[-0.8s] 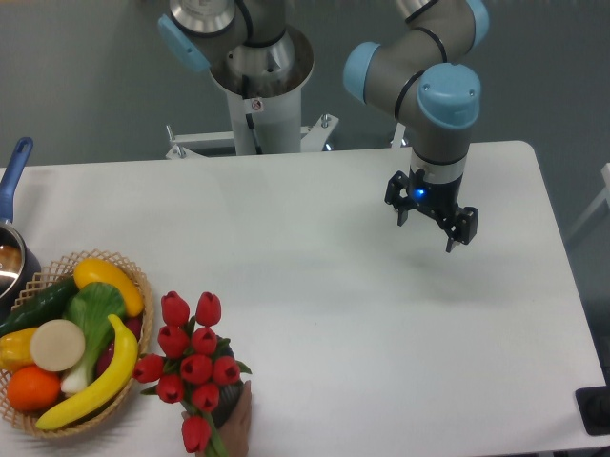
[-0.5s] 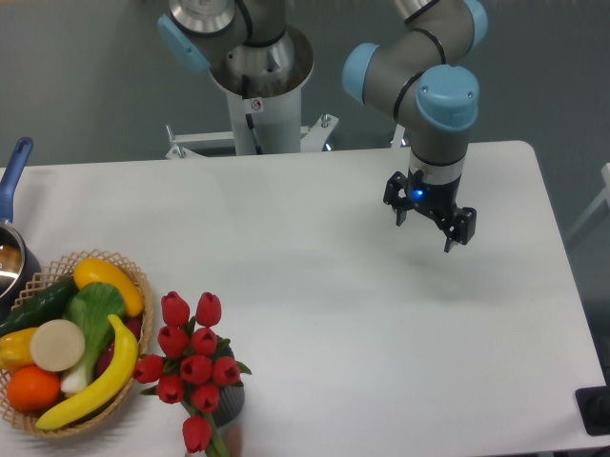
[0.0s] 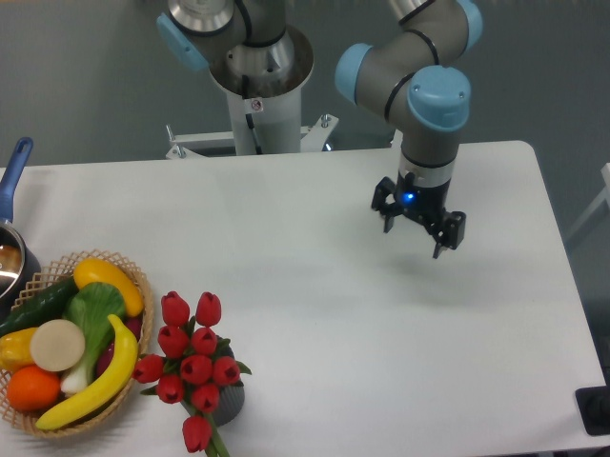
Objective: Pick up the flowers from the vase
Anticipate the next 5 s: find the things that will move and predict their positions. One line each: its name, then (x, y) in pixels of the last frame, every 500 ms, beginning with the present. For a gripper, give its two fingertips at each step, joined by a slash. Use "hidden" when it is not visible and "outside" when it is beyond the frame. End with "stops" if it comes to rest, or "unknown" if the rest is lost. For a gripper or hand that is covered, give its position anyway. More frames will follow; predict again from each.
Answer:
bunch of red tulips: (193, 371) (193, 371) (193, 371) (193, 371) (191, 372) (185, 374) (178, 375) (188, 373) (193, 371) (190, 372) (179, 376)
gripper: (436, 252)/(390, 228) (397, 276)/(346, 257) (349, 297)/(298, 272) (299, 302)/(249, 265) (275, 356)/(228, 310) (244, 395)/(200, 344) (230, 397)/(189, 345) (230, 383)/(189, 332) (218, 374)/(179, 323) (217, 388)/(178, 336) (192, 369)/(186, 362)

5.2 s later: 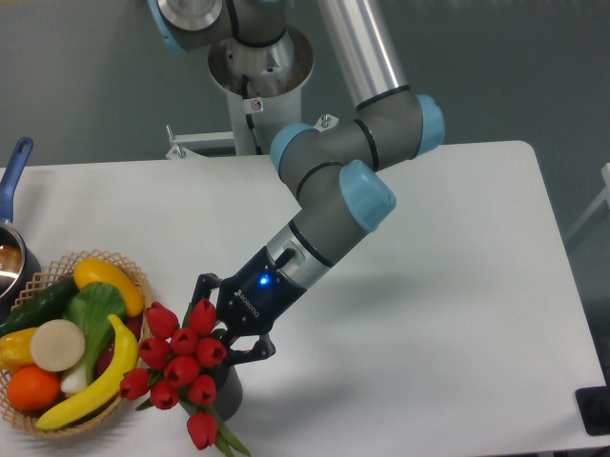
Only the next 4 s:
bunch of red tulips: (182, 370) (185, 346) (193, 334) (227, 317) (261, 301) (295, 284) (362, 301) (391, 304) (419, 307)
gripper: (191, 364)/(186, 358) (191, 339)/(186, 333) (196, 331)/(190, 324) (208, 314)/(201, 307) (223, 304)/(215, 298) (271, 298)/(262, 291) (342, 312)/(337, 309) (408, 313)/(406, 312) (426, 299)/(424, 298)

